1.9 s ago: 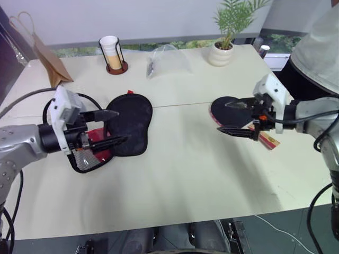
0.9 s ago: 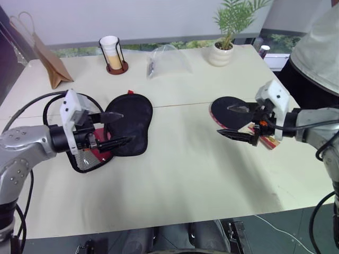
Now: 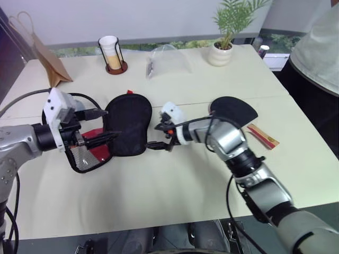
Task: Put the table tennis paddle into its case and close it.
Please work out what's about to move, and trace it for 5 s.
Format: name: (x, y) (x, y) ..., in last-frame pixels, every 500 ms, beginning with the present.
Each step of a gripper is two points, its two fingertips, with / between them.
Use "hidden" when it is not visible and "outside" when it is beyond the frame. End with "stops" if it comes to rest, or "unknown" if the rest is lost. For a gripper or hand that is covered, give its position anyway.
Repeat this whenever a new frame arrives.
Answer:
table tennis paddle: (241, 120) (236, 119) (231, 117) (236, 119) (239, 120) (240, 120) (241, 120) (240, 119) (224, 110) (190, 113) (179, 123)
black and red paddle case: (100, 130) (95, 132) (88, 134) (122, 142) (147, 146) (154, 146) (157, 146) stops
fluffy blue zipper charm: (73, 108) (68, 111) (63, 113) (89, 120) (109, 126) (114, 126) (117, 126) stops
left gripper: (109, 112)/(120, 134) (103, 117)/(114, 141) (100, 119)/(111, 143) (106, 117)/(119, 140) (112, 117)/(125, 140) (117, 118)/(130, 141) (122, 118)/(134, 141) (125, 118)/(136, 141) (132, 121)/(140, 146) (137, 124)/(143, 149) (136, 126)/(142, 151)
right gripper: (154, 128)/(144, 146) (137, 126)/(132, 143) (130, 134)/(128, 138) (168, 138)/(166, 142) (202, 133)/(198, 139) (230, 119)/(219, 132) (257, 122)/(242, 136) (261, 130)/(252, 137) (249, 124)/(241, 130) (211, 129)/(205, 134) (200, 140)/(195, 146)

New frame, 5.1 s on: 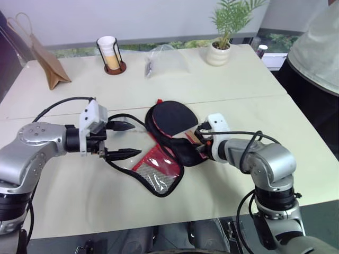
table tennis paddle: (179, 125) (179, 128) (179, 128) (179, 128) (182, 128) (182, 128) (180, 128) (180, 128) (179, 128) (181, 138) (185, 160)
black and red paddle case: (157, 146) (157, 146) (157, 146) (157, 146) (163, 144) (183, 134) (181, 134) (181, 134) (180, 134) (182, 144) (187, 168)
fluffy blue zipper charm: (117, 126) (117, 126) (117, 126) (117, 126) (123, 125) hidden (121, 125) (123, 125) (122, 125) (129, 126) (145, 128)
left gripper: (136, 126)/(142, 151) (133, 125)/(140, 150) (80, 121)/(91, 143) (99, 147)/(104, 171) (136, 128)/(141, 153) (175, 107)/(176, 116) (165, 99)/(165, 126) (141, 119)/(143, 148) (141, 117)/(145, 146) (142, 117)/(147, 146) (145, 120)/(149, 149)
right gripper: (199, 142)/(195, 149) (193, 134)/(184, 149) (207, 117)/(195, 140) (208, 117)/(209, 146) (212, 114)/(211, 144) (242, 100)/(232, 127) (218, 128)/(210, 140) (203, 137)/(199, 143) (199, 138)/(196, 143) (199, 154)/(198, 158) (203, 185)/(202, 189)

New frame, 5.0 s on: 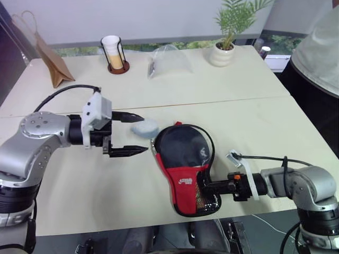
fluffy blue zipper charm: (145, 128) (141, 129) (139, 130) (139, 129) (142, 128) (146, 122) (162, 104) (193, 97) (209, 102) (217, 121) (211, 112)
left gripper: (145, 120)/(149, 149) (139, 119)/(144, 145) (131, 117)/(137, 140) (132, 119)/(137, 141) (141, 122)/(145, 139) (146, 122)/(148, 126) (162, 104)/(164, 107) (193, 97)/(195, 100) (215, 102)/(217, 105) (195, 84)/(210, 94) (171, 104)/(175, 123)
right gripper: (203, 185)/(202, 189) (196, 153)/(194, 167) (188, 115)/(186, 142) (172, 134)/(165, 158) (169, 139)/(167, 161) (169, 139)/(165, 161) (168, 139)/(163, 160) (171, 141)/(165, 161) (171, 141)/(166, 161) (171, 141)/(166, 161) (193, 123)/(187, 143)

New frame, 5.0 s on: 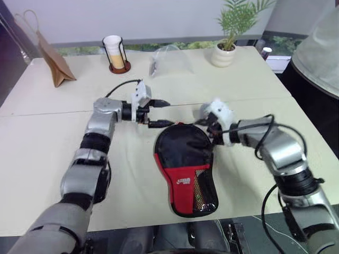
table tennis paddle: (187, 160) (187, 160) (187, 160) (187, 161) (188, 161) (190, 162) (190, 162) (190, 162) (192, 163) (195, 165) (195, 165)
black and red paddle case: (186, 169) (186, 169) (186, 169) (187, 169) (188, 170) (189, 170) (190, 170) (190, 171) (192, 172) stops
fluffy blue zipper charm: (211, 112) (210, 112) (211, 111) (213, 114) (220, 124) (231, 141) (239, 162) (238, 182) (244, 199) (249, 215) (255, 191)
left gripper: (171, 104)/(175, 123) (179, 134)/(182, 158) (183, 144)/(187, 166) (184, 144)/(188, 166) (186, 144)/(189, 166) stops
right gripper: (193, 123)/(187, 143) (217, 89)/(204, 107) (212, 102)/(202, 116) (211, 112)/(207, 117) (221, 124)/(218, 127) (235, 142)/(232, 145) (241, 164)/(239, 167) (241, 185)/(239, 189) (246, 202)/(245, 207) (252, 217)/(251, 221) (255, 171)/(256, 197)

